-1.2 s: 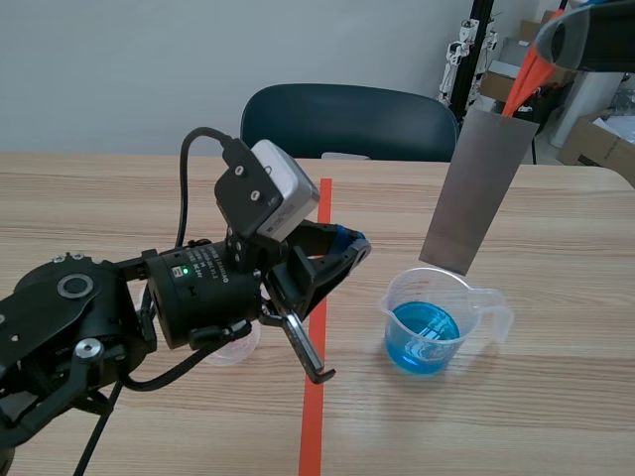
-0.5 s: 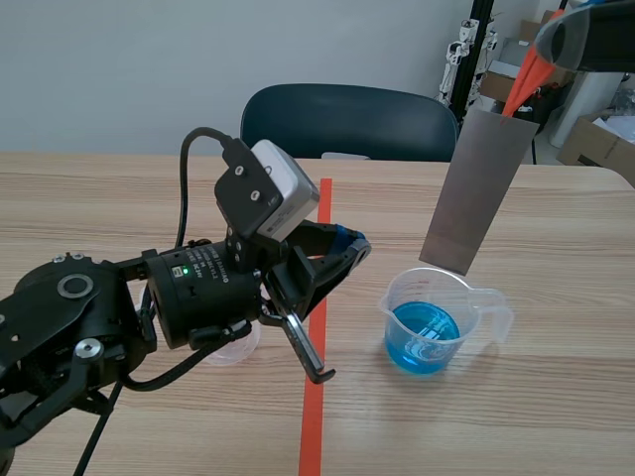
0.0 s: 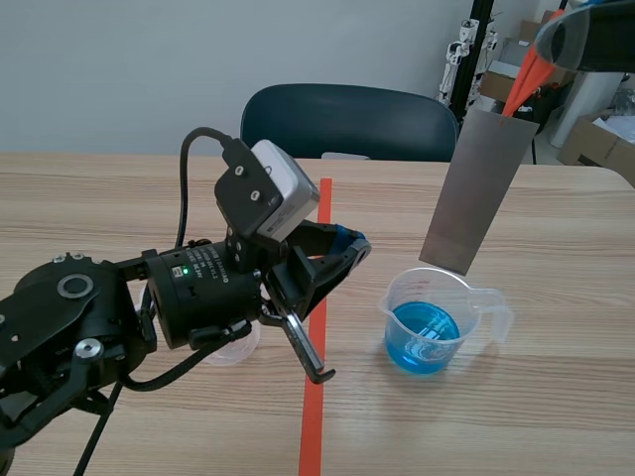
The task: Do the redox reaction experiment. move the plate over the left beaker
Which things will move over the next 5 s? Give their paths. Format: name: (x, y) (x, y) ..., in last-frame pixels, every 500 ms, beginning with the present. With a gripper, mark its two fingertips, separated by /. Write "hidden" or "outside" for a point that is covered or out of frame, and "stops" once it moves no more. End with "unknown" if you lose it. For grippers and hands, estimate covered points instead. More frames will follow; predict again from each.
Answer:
metal plate with orange loop: (474, 187) (466, 193) (424, 209) (388, 185) (341, 185) (294, 183) (251, 182) (210, 181) (168, 181) (170, 197) (178, 203)
robot's left gripper: (361, 246)/(361, 246) (302, 306)/(302, 306) (151, 334)/(158, 346) (24, 374)/(67, 456) outside outside outside outside outside outside outside
robot's right gripper: (554, 24)/(554, 24) (554, 24)/(554, 24) (489, 60)/(489, 60) (438, 27)/(438, 26) (375, 28)/(376, 28) (309, 26)/(310, 26) (238, 19)/(240, 18) (158, 10)/(160, 9) (132, 27)/(134, 27) (134, 42)/(136, 41) (141, 55)/(143, 55)

